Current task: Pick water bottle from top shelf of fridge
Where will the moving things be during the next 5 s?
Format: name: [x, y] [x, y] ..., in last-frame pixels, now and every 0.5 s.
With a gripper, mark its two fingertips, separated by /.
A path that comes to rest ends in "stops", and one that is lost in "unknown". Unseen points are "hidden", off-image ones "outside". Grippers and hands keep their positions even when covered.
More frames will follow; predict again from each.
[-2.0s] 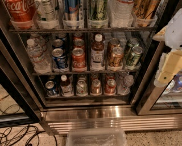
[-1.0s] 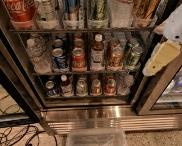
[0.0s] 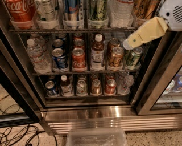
robot gripper: [126, 45]/[159, 6] [122, 45]/[156, 5] [118, 44]/[153, 4] [116, 44]/[151, 3] [115, 45]/[151, 4] [111, 45]/[149, 5] [101, 42]/[143, 7] [97, 36]/[144, 3] [98, 33]/[149, 4] [99, 30]/[153, 5] [101, 31]/[157, 9]

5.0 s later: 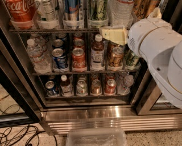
robot gripper: [101, 31]/[157, 9] [103, 25]/[152, 6] [108, 14]/[141, 1] [111, 9]/[140, 0] [111, 9]/[146, 0] [112, 8]/[144, 0] [113, 7]/[141, 0] [112, 6]/[137, 0] [111, 6]/[137, 0] [112, 5]/[135, 1] [113, 4]/[135, 1]

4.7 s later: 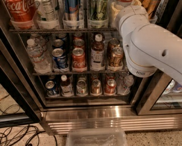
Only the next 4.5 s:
clear plastic water bottle: [122, 11] [122, 10] [123, 9] [123, 7] [125, 4] [127, 6] [128, 14] [126, 29] [118, 48] [113, 58]
robot gripper: [113, 5]/[135, 1] [113, 3]/[135, 1] [113, 2]/[135, 0] [112, 1]/[136, 0] [114, 1]/[138, 0] [116, 6]/[140, 3] [116, 18]/[140, 13] [113, 37]/[137, 32] [104, 57]/[129, 52] [99, 66]/[124, 61]

